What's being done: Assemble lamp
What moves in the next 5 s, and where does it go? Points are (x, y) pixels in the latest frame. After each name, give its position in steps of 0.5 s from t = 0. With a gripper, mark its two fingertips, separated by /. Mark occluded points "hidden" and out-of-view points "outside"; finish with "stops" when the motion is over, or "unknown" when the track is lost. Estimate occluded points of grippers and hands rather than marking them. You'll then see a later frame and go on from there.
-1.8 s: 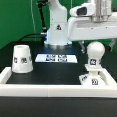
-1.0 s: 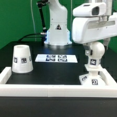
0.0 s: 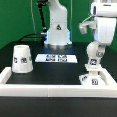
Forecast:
white lamp bulb: (95, 54) (95, 55) (94, 55) (94, 55) (95, 55) (95, 55) (95, 54) (95, 54) (96, 54) (96, 54) (92, 54)
white lamp base: (93, 78) (93, 78) (92, 78) (92, 78) (93, 78) (93, 78) (93, 78) (93, 78) (93, 78) (92, 76) (90, 77)
gripper: (100, 56)/(97, 51) (98, 55)/(94, 51) (94, 55)/(94, 52) (90, 55)/(99, 52) (88, 54)/(101, 53) (86, 53)/(104, 53) (86, 52)/(104, 54) (89, 52)/(103, 55) (92, 51)/(102, 55) (95, 50)/(100, 55) (95, 50)/(102, 56)

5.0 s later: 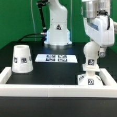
gripper: (95, 50)/(102, 56) (95, 48)/(105, 54) (96, 48)/(108, 54) (90, 47)/(107, 53) (84, 49)/(99, 55) (77, 45)/(94, 49) (59, 42)/(76, 43) (59, 42)/(77, 43) (36, 39)/(54, 40) (26, 41)/(44, 41) (19, 43)/(37, 43)

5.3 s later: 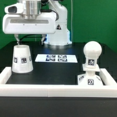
white lamp shade: (22, 59) (22, 59) (23, 59) (25, 59) (33, 53) (40, 45) (47, 38) (59, 33) (71, 26) (83, 23) (90, 31)
gripper: (21, 44)/(38, 44) (22, 49)/(39, 48) (24, 50)/(37, 50) (31, 51)/(33, 51) (41, 48)/(42, 48) (49, 33)/(50, 32) (52, 32)/(53, 32) (71, 22)/(72, 22) (75, 21)/(76, 21) (92, 10)/(93, 10) (102, 21)/(104, 21)

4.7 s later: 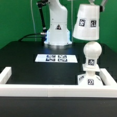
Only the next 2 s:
white lamp base: (90, 77) (90, 77) (92, 78) (92, 78) (88, 78)
white lamp shade: (88, 23) (92, 36) (95, 50) (94, 53) (90, 57)
gripper: (97, 12)/(99, 12) (104, 27)/(105, 27) (105, 39)/(107, 39) (105, 43)/(106, 43) (96, 38)/(108, 37)

